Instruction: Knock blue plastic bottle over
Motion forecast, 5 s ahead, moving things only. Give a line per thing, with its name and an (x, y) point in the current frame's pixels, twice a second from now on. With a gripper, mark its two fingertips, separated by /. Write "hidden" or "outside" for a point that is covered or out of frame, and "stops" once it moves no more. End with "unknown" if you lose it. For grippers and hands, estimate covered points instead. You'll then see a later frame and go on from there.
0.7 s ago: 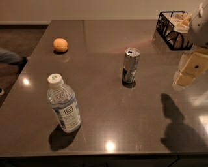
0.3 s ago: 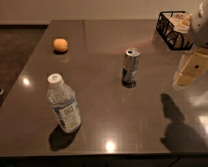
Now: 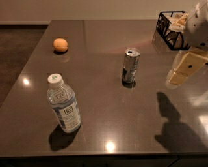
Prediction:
robot gripper: (170, 86)/(170, 28) (159, 91)/(161, 34) (151, 104)/(153, 42) (145, 116)/(147, 49) (143, 116)/(145, 49) (123, 114)/(130, 50) (100, 119)/(110, 57) (79, 125)/(93, 64) (62, 130)/(80, 68) (52, 129)/(71, 73) (47, 118)/(65, 78)

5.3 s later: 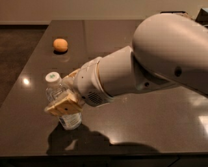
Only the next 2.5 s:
clear plastic water bottle: (63, 101) (71, 92) (82, 83) (89, 86) (96, 89) (92, 88)
robot gripper: (46, 110)/(62, 82) (54, 100)/(66, 75) (66, 91)/(74, 70) (75, 94)/(81, 74) (83, 97)/(87, 78) (80, 97)/(84, 80)

